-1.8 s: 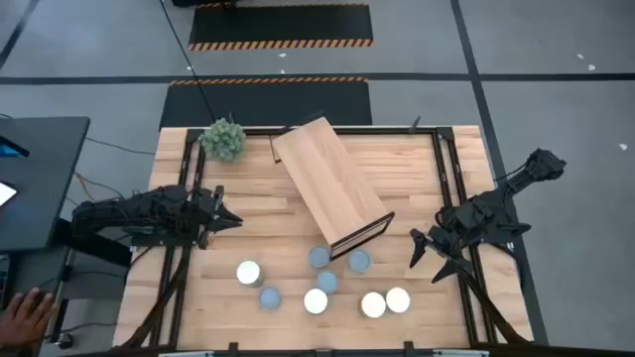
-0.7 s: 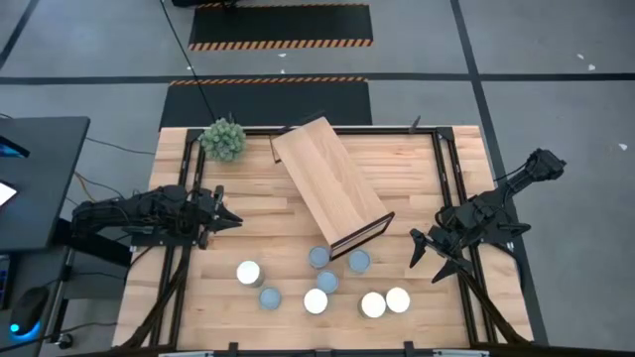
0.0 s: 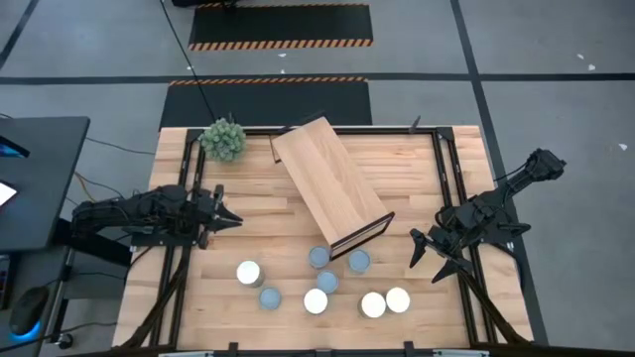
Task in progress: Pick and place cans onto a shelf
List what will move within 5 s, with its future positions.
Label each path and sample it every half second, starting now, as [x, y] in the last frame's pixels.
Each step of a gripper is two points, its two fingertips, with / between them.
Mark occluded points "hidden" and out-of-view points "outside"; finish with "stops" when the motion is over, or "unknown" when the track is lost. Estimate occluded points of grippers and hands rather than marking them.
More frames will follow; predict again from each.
robot's left gripper: [242, 221]/[241, 224] [239, 202]/[239, 206] [229, 192]/[228, 194] [194, 171]/[191, 174] [192, 144]/[190, 146] [192, 144]/[191, 145] [195, 145]/[194, 146] [198, 146]/[197, 149] [209, 144]/[209, 150] [237, 155]/[241, 163] [241, 158]/[244, 166]
robot's right gripper: [431, 282]/[410, 267] [431, 282]/[410, 267] [423, 274]/[403, 255] [461, 208]/[436, 190] [454, 143]/[442, 140] [444, 137]/[445, 141] [442, 138]/[446, 145] [447, 131]/[450, 135] [447, 128]/[454, 127] [437, 135]/[450, 131] [433, 136]/[447, 132]

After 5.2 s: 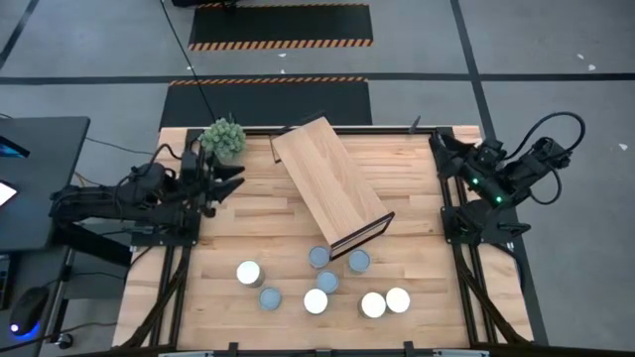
tall yellow can with silver lid: [397, 300] [397, 300] [397, 300] [397, 300] [397, 300] [397, 300] hidden hidden hidden [379, 260] [349, 203]
robot's left gripper: [246, 171]/[245, 182] [255, 200]/[250, 209] [258, 203]/[254, 211] [256, 197]/[250, 204] [256, 195]/[251, 201] [257, 196]/[252, 203] [258, 197]/[254, 204] [258, 198]/[254, 204] [258, 197]/[254, 202] [259, 187]/[256, 191] [259, 170]/[258, 176]
robot's right gripper: [428, 140]/[440, 135] [402, 171]/[411, 159] [398, 213]/[408, 194] [366, 260]/[366, 232] [389, 300]/[381, 270] [399, 315]/[388, 285] [402, 318]/[391, 289] [399, 314]/[390, 293] [403, 300]/[396, 277] [385, 269]/[381, 245] [353, 210]/[355, 187]

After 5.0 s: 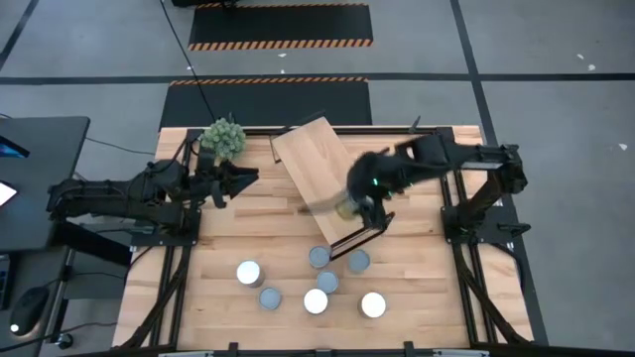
tall yellow can with silver lid: [349, 203] [342, 176] [341, 178] [341, 175] stops
robot's left gripper: [259, 170]/[258, 176] [253, 152]/[256, 158] [254, 154]/[257, 160] [255, 157]/[258, 164] [256, 160]/[259, 166] stops
robot's right gripper: [353, 210]/[355, 187] [345, 182]/[345, 162] [346, 185]/[338, 166] [346, 178]/[338, 155] [345, 182]/[337, 157] [336, 182]/[332, 155] [329, 177]/[337, 153] [323, 174]/[341, 156] [325, 171]/[343, 155] [328, 170]/[347, 154] [335, 177]/[354, 161]

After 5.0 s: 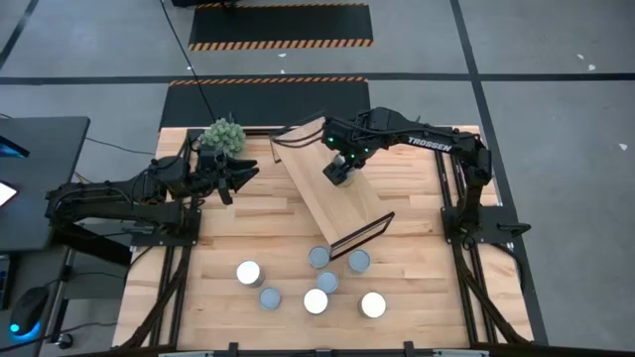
robot's right gripper: [335, 177]/[354, 161] [341, 180]/[351, 163] [349, 183]/[344, 162] [352, 183]/[342, 163] [352, 183]/[341, 163] [355, 185]/[340, 167] [354, 184]/[339, 165] [353, 180]/[340, 161] [350, 180]/[337, 159] [350, 177]/[338, 153] [351, 174]/[340, 149]

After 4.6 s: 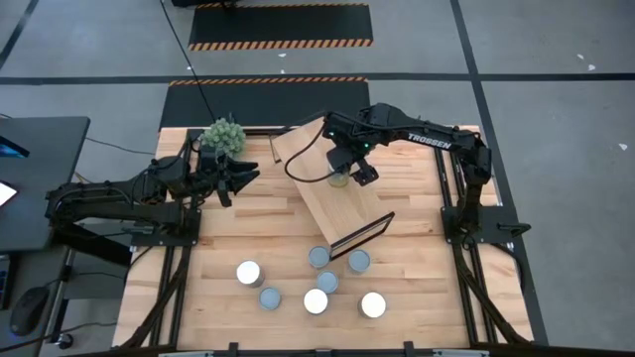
tall yellow can with silver lid: [338, 171] [338, 170] [338, 170] [338, 170] [333, 163] [327, 155] [325, 152] [325, 152] [325, 152] [327, 143] [326, 133]
robot's right gripper: [351, 175]/[338, 152] [351, 173]/[341, 148] [362, 176]/[362, 150] [345, 202]/[352, 179] [334, 201]/[341, 179] [330, 175]/[338, 155] [333, 167]/[345, 148] [338, 171]/[351, 152] [327, 163]/[343, 146] [325, 150]/[341, 135] [323, 141]/[336, 124]

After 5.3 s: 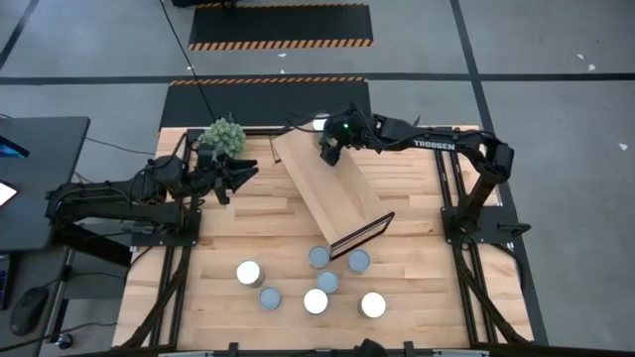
robot's left gripper: [258, 163]/[258, 169] [257, 160]/[258, 167] [257, 160]/[258, 167] [257, 160]/[258, 167] [257, 161]/[258, 168] [259, 166]/[259, 173] [260, 171]/[259, 178] [260, 179]/[259, 185] stops
robot's right gripper: [320, 143]/[331, 126] [322, 138]/[333, 120] [327, 142]/[337, 124] [337, 146]/[348, 128] [339, 163]/[349, 144] [329, 189]/[337, 169] [325, 223]/[330, 201] [329, 263]/[327, 236] [372, 309]/[361, 281] [373, 319]/[360, 293] [377, 321]/[363, 296]

